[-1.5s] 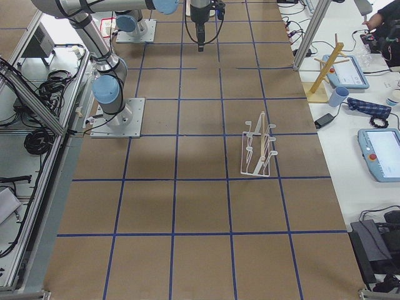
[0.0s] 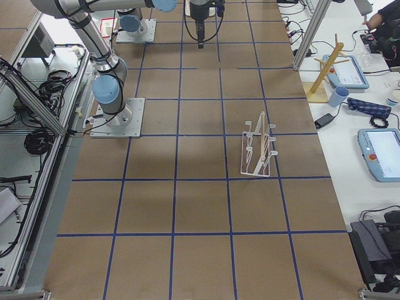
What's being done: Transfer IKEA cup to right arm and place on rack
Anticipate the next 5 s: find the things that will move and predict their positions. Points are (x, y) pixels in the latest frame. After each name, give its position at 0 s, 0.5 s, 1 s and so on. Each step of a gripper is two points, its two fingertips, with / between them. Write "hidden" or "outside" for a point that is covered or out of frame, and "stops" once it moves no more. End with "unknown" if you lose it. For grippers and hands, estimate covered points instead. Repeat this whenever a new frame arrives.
robot's left gripper: outside outside outside outside outside outside/(207, 3) (213, 0)/(206, 4) (212, 1)/(205, 4) (211, 3)/(206, 5) (209, 2)/(209, 2) outside
robot's right gripper: (199, 35)/(201, 48) (202, 32)/(205, 46) (209, 10)/(211, 29) outside/(211, 19) outside/(215, 6) outside/(213, 4) outside/(211, 1) outside stops

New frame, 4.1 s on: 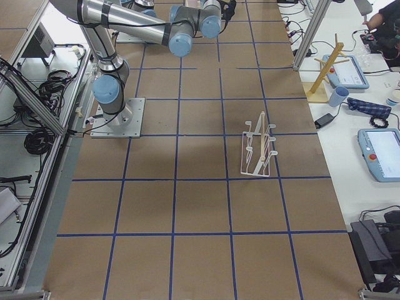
robot's left gripper: (210, 3)/(207, 5) (210, 1)/(210, 1) outside outside outside outside outside stops
robot's right gripper: outside outside outside outside outside outside outside/(212, 1) outside/(211, 5) outside/(210, 3) outside outside

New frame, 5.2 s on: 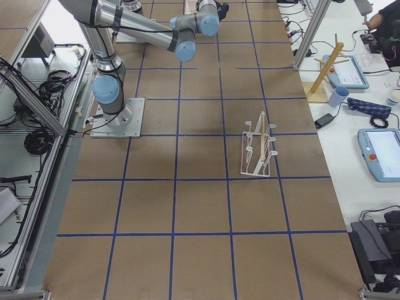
light blue cup: hidden hidden hidden hidden hidden hidden hidden (226, 8) (223, 22) (218, 45) (222, 65)
robot's right gripper: outside outside outside outside outside outside outside (226, 0)/(220, 13) (223, 14)/(219, 28) (218, 41)/(217, 53) (225, 53)/(223, 63)

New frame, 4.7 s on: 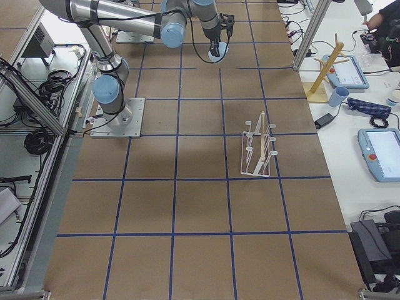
light blue cup: (217, 52) (224, 71) (232, 89) (239, 107) (244, 113) (249, 118) (250, 119) (252, 121) (253, 123) stops
robot's right gripper: (220, 45)/(218, 56) (227, 60)/(225, 71) (230, 82)/(226, 92) (242, 100)/(238, 110) (247, 107)/(243, 117) (251, 110)/(247, 120) (253, 111)/(249, 121) (253, 113)/(249, 122) (255, 115)/(251, 125) stops

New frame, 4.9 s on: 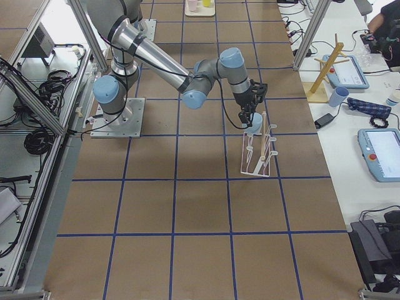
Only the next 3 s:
robot's right gripper: (255, 116)/(251, 126) (255, 114)/(250, 127) (252, 110)/(247, 124) (230, 91)/(223, 105) (210, 69)/(206, 82) (201, 50)/(200, 62) (196, 39)/(195, 52)

